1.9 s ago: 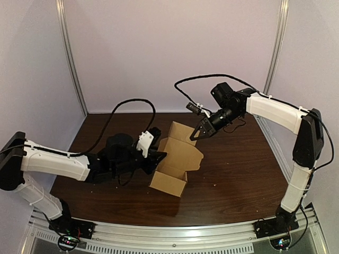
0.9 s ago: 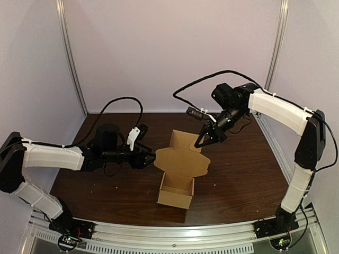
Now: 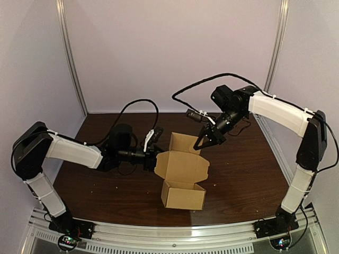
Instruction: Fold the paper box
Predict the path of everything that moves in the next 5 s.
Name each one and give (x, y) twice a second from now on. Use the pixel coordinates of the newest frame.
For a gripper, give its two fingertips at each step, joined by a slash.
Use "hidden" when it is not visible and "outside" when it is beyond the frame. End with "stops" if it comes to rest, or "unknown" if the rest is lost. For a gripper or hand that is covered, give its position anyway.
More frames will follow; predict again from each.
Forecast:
brown cardboard box: (184, 171) (188, 170) (190, 172) (193, 175) (196, 178) (196, 174) (192, 166) (189, 158) (187, 154) (185, 152) (182, 152)
left gripper: (166, 163)/(166, 153) (166, 161)/(167, 153) (169, 163)/(170, 156) (176, 167)/(177, 162) (184, 170)/(183, 168) (185, 167)/(184, 166) (182, 159)/(182, 157) (179, 151)/(179, 149) (178, 147)/(177, 145) (175, 145)/(175, 143) (173, 145)/(172, 143)
right gripper: (194, 149)/(194, 147) (199, 147)/(198, 145) (199, 148)/(199, 146) (201, 150)/(200, 147) (203, 152)/(202, 149) (203, 149)/(203, 147) (203, 144)/(203, 141) (203, 138)/(202, 136) (198, 138)/(198, 136) (197, 136)/(196, 134) (205, 126)/(204, 124)

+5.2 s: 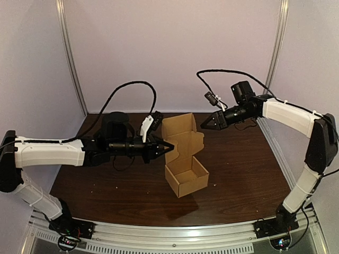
brown cardboard box: (184, 155) (182, 153) (183, 156) (182, 156) (181, 157) (180, 158) (180, 156) (179, 159) (177, 168) (175, 175) (175, 175)
left gripper: (174, 148)/(174, 146) (173, 145)/(172, 143) (175, 147)/(175, 145) (174, 148)/(174, 146) (173, 148)/(173, 147) (172, 150)/(172, 149) (172, 149)/(171, 147) (170, 151)/(170, 150) (171, 160)/(170, 159) (173, 167)/(172, 166) (174, 168)/(173, 166)
right gripper: (201, 128)/(201, 125) (201, 141)/(198, 134) (195, 146)/(193, 140) (192, 147)/(191, 143) (189, 149)/(188, 146) (187, 151)/(186, 149) (185, 152)/(184, 150) (196, 144)/(194, 136) (205, 140)/(202, 124) (196, 149)/(194, 133) (190, 150)/(188, 139)

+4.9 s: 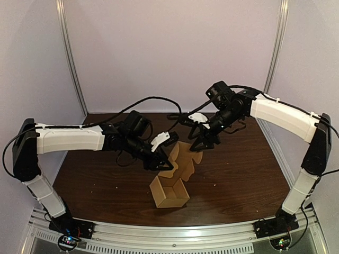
brown cardboard box: (175, 176) (177, 174) (186, 159) (185, 157) (180, 160) (178, 163) (178, 164) (177, 164) (177, 163) (176, 166) (175, 169)
left gripper: (174, 168)/(173, 167) (175, 167)/(174, 165) (148, 149)/(138, 145) (144, 155)/(139, 152) (146, 155)/(142, 152) (147, 154)/(143, 151) (147, 152)/(144, 150) (153, 151)/(147, 147) (163, 148)/(154, 142) (164, 148)/(157, 144) (165, 149)/(160, 146)
right gripper: (190, 150)/(189, 138) (188, 148)/(188, 145) (196, 136)/(195, 134) (192, 140)/(190, 138) (185, 148)/(183, 147) (182, 153)/(181, 152) (182, 157)/(180, 155) (181, 156)/(179, 153) (180, 152)/(178, 147) (187, 157)/(185, 153) (195, 163)/(194, 160)

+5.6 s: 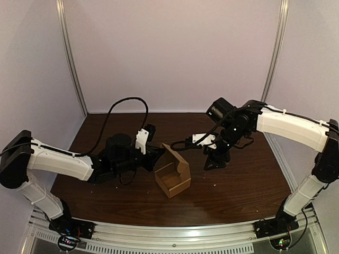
brown cardboard box: (173, 172) (173, 174) (172, 175) (171, 175) (169, 175) (167, 176) (167, 176) (167, 177) (165, 179) (163, 182) (163, 182)
left gripper: (166, 150)/(164, 149) (161, 154)/(159, 152) (159, 155)/(157, 153) (159, 156)/(157, 154) (160, 159)/(157, 157) (155, 158)/(153, 156) (159, 161)/(156, 159) (161, 161)/(159, 159) (159, 165)/(157, 163) (155, 170)/(153, 167) (154, 170)/(152, 168)
right gripper: (205, 170)/(204, 168) (190, 173)/(189, 172) (183, 176)/(182, 174) (182, 178)/(181, 176) (181, 178)/(180, 176) (181, 178)/(180, 177) (181, 179)/(180, 177) (181, 179)/(180, 178) (182, 181)/(181, 179) (185, 179)/(184, 177) (173, 177)/(173, 175)

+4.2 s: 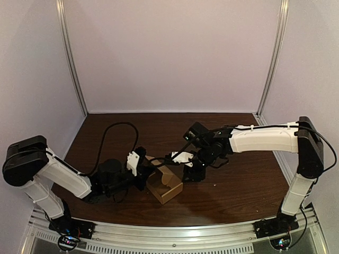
brown cardboard box: (163, 182) (163, 182) (162, 183) (158, 186) (154, 190) stops
left gripper: (156, 169)/(154, 167) (155, 170)/(152, 168) (153, 170)/(151, 167) (144, 169)/(141, 166) (112, 166)/(101, 165) (105, 148)/(97, 146) (105, 131)/(101, 130) (103, 140)/(100, 139) (106, 143)/(102, 142) (113, 151)/(109, 150) (119, 160)/(116, 159)
right gripper: (183, 182)/(182, 180) (183, 178)/(182, 176) (168, 180)/(168, 178) (161, 192)/(160, 190) (157, 201)/(156, 199) (155, 189)/(154, 187) (151, 180)/(150, 179) (154, 177)/(152, 176) (152, 179)/(150, 177) (162, 181)/(160, 179) (173, 183)/(171, 182)

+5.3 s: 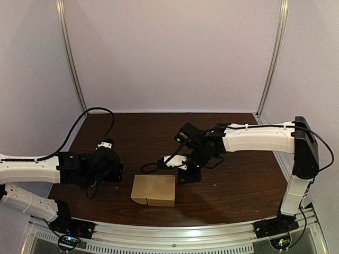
brown cardboard box: (154, 190) (153, 190) (152, 190) (151, 190) (149, 190) (150, 188) (152, 185) (152, 184) (151, 189) stops
left gripper: (123, 165)/(120, 164) (126, 169)/(123, 167) (125, 169)/(123, 168) (125, 169)/(122, 168) (124, 169)/(121, 168) (122, 172)/(119, 171) (120, 175)/(117, 174) (119, 178)/(116, 176) (128, 180)/(125, 178) (126, 182)/(123, 180) (123, 185)/(121, 183)
right gripper: (179, 185)/(177, 183) (173, 190)/(172, 189) (173, 190)/(172, 189) (175, 189)/(174, 187) (177, 187)/(176, 185) (176, 185)/(175, 183) (175, 183)/(175, 182) (175, 181)/(174, 180) (174, 180)/(174, 179) (170, 182)/(169, 180) (168, 185)/(167, 184)

